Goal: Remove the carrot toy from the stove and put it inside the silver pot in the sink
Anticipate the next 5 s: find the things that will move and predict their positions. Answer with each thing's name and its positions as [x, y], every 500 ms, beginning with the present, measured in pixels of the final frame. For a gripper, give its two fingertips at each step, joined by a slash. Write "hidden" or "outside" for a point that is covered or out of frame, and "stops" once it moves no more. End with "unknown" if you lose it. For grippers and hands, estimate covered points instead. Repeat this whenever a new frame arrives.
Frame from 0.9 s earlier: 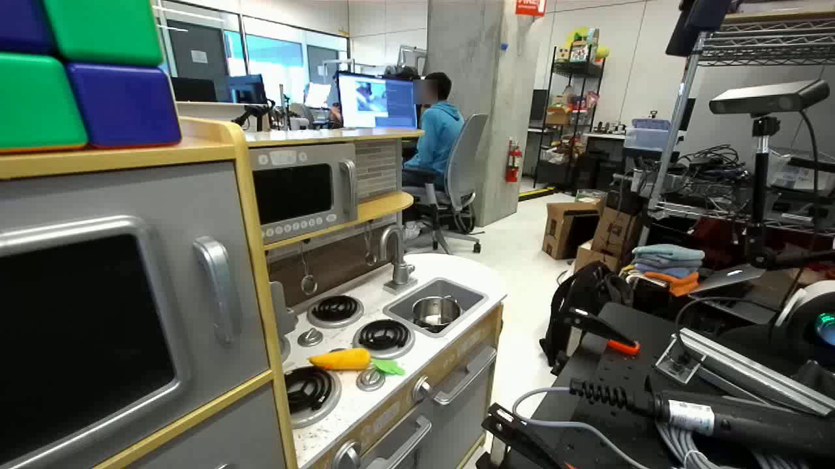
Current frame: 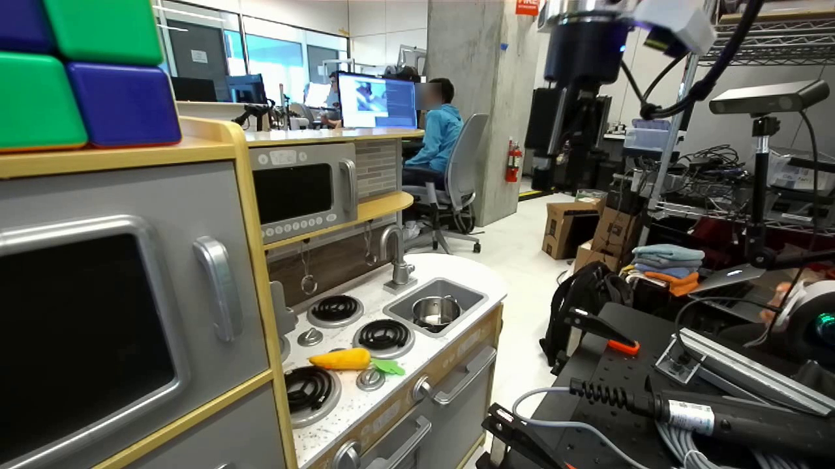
gripper: [573, 180]/[544, 190] [545, 196]/[516, 212] [557, 195]/[558, 219] [552, 197]/[570, 223] [498, 204]/[504, 233] [433, 251]/[422, 276] [418, 254]/[404, 278] [397, 270]/[384, 299] [375, 291]/[361, 321] [364, 308]/[348, 339] [366, 322]/[360, 354]

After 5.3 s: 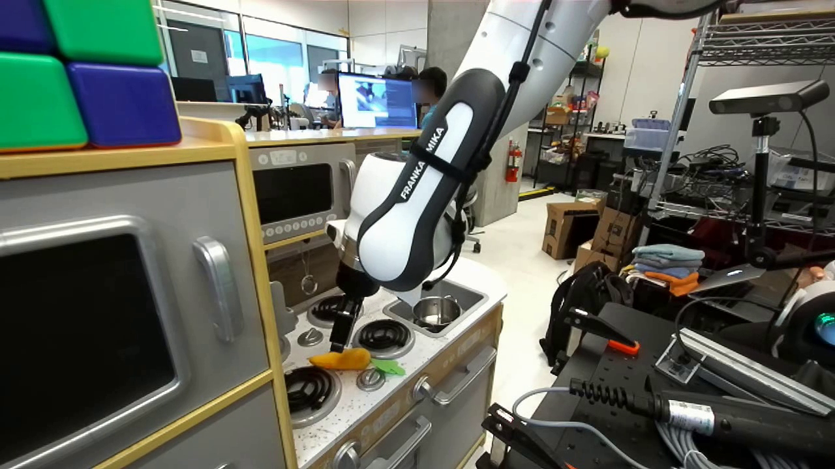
orange carrot toy with green leaves: [352, 361] [352, 361] [352, 361] [356, 363] [364, 351] [394, 305] [407, 286] [422, 281] [435, 302] [439, 311] [439, 311]
gripper: [350, 317]/[338, 349] [347, 335]/[332, 368] [345, 335]/[327, 366] [352, 351]/[339, 371] [353, 352]/[346, 359] [386, 299]/[383, 300] [411, 279]/[408, 280] [419, 265]/[415, 265] [434, 286]/[426, 286] [431, 284]/[405, 284] [405, 275]/[372, 273]

